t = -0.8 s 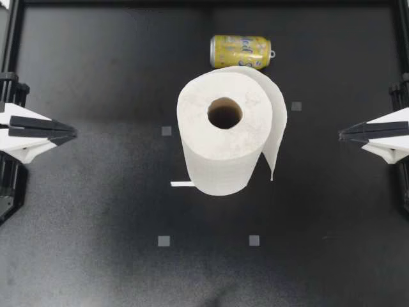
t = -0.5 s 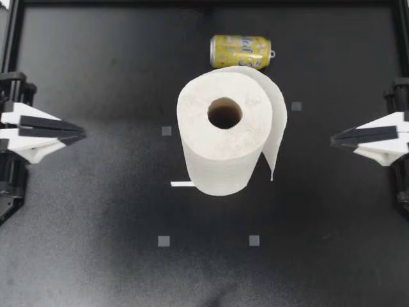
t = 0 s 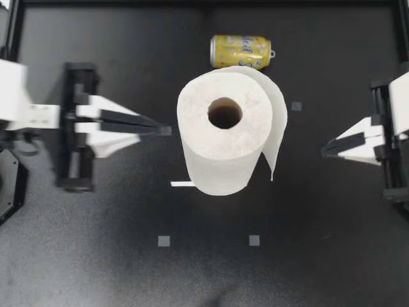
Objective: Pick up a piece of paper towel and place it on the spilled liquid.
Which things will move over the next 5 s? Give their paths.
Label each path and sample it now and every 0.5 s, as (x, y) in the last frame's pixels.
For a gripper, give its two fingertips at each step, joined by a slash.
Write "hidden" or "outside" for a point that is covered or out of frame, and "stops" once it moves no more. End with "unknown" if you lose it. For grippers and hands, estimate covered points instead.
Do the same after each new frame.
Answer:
white paper towel sheet: (267, 115) (267, 115) (267, 115) (267, 115) (267, 115) (267, 114) (268, 111) (269, 109) (275, 112) (276, 117) (300, 120)
robot's left gripper: (144, 125)/(144, 128) (199, 112)/(199, 115) (205, 110)/(205, 114) (205, 111)/(206, 114) (205, 110)/(205, 114) (204, 111)/(205, 114) (203, 111)/(203, 114) (204, 111)/(204, 114) (204, 112)/(204, 115) (200, 115)/(201, 118) (199, 114)/(199, 117)
robot's right gripper: (329, 150)/(329, 149) (343, 150)/(343, 149) (307, 176)/(308, 175) (263, 206)/(306, 170) (262, 176)/(310, 149) (265, 143)/(314, 122) (261, 130)/(309, 110) (270, 115)/(285, 108) (277, 114)/(277, 114) (289, 120)/(289, 120) (328, 125)/(328, 125)

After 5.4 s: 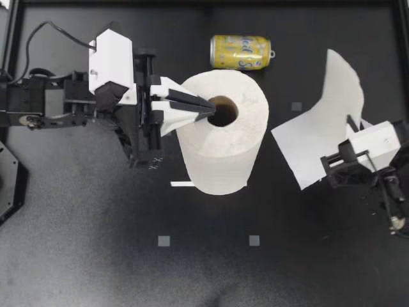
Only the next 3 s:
white paper towel sheet: (324, 122) (309, 111) (307, 88) (303, 75) (299, 62) stops
robot's left gripper: (199, 113)/(200, 116) (202, 104)/(202, 107) (185, 91)/(186, 94) (177, 92)/(177, 95) (169, 92)/(169, 96) (165, 91)/(165, 95) (165, 91)/(165, 95)
robot's right gripper: (354, 117)/(354, 117) (339, 92)/(339, 92) (327, 70)/(327, 70) (306, 59)/(306, 59) (306, 41)/(306, 41) (299, 46)/(322, 29) (316, 39)/(347, 14)

